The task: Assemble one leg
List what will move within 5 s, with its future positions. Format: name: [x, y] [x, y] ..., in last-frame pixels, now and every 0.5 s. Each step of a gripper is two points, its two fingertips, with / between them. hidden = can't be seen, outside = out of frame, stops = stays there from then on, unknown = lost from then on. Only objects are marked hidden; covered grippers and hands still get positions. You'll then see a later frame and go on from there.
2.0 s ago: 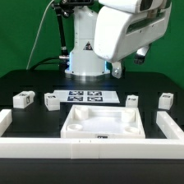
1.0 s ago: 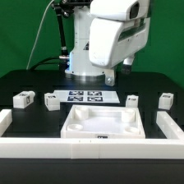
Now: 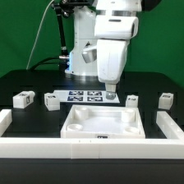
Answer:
white square tabletop: [104, 123] [104, 123] [104, 123] [104, 123] [103, 124] [104, 124] [109, 125] [115, 125] [128, 126] [129, 126] [129, 126]
gripper: [111, 97]/[114, 88] [114, 104]/[114, 95] [108, 114]/[109, 104] [109, 118]/[109, 109] [109, 115]/[109, 113] [109, 114]/[109, 113] [111, 115]/[111, 114] [114, 115]/[114, 114] [125, 116]/[125, 115] [127, 117]/[126, 114] [128, 121]/[124, 111]

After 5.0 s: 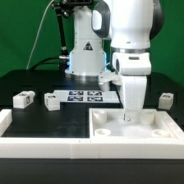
gripper: [128, 121]/[124, 111] [129, 120]/[125, 110] [133, 98]/[132, 91] [129, 98]/[137, 92] [130, 96]/[152, 92] [131, 95]/[156, 94] [147, 91]/[172, 91] [145, 91]/[170, 91] [147, 88]/[171, 89] [151, 90]/[175, 92] [155, 96]/[179, 98]

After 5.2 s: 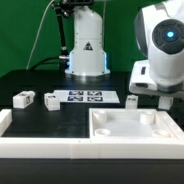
white table leg: [166, 101] [166, 101] [165, 100] [161, 94] [156, 87] [154, 81] [153, 78] [147, 77] [142, 76] [154, 80] [165, 93]
gripper: [156, 98]/[179, 100] [160, 98]/[174, 100] [162, 98]/[172, 99] [152, 82]/[163, 82] [155, 83]/[166, 83] [145, 79]/[157, 78] [148, 76]/[160, 74] [136, 75]/[148, 74] [132, 73]/[145, 72] [144, 76]/[156, 75] [158, 94]/[171, 93]

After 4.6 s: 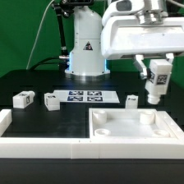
white table leg: [158, 80] [167, 96] [165, 102] [163, 108] [164, 114] [162, 116] stops
gripper: [149, 77]/[162, 76] [158, 93]/[171, 92] [154, 98]/[168, 96] [153, 105]/[167, 104] [155, 112]/[168, 110] [153, 114]/[166, 113] [144, 116]/[173, 113] [145, 108]/[175, 105] [149, 104]/[179, 99] [151, 105]/[181, 97] [151, 107]/[181, 99]

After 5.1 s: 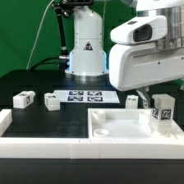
gripper: [152, 107]/[180, 100] [159, 105]/[173, 102] [156, 104]/[172, 103] [154, 103]/[169, 105] [154, 102]/[170, 106] [146, 103]/[181, 105] [148, 108]/[182, 104] [151, 109]/[177, 104] [156, 108]/[170, 106] [154, 107]/[170, 108] [154, 106]/[166, 109]

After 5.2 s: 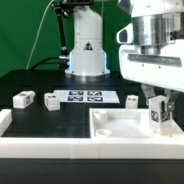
gripper: [155, 106]/[165, 109] [149, 105]/[173, 111] [148, 108]/[182, 109] [147, 111]/[180, 108] [156, 110]/[170, 109] [155, 110]/[171, 110] [157, 109]/[169, 112] [161, 109]/[168, 112] [156, 107]/[175, 114] [150, 108]/[182, 111] [147, 110]/[182, 109]

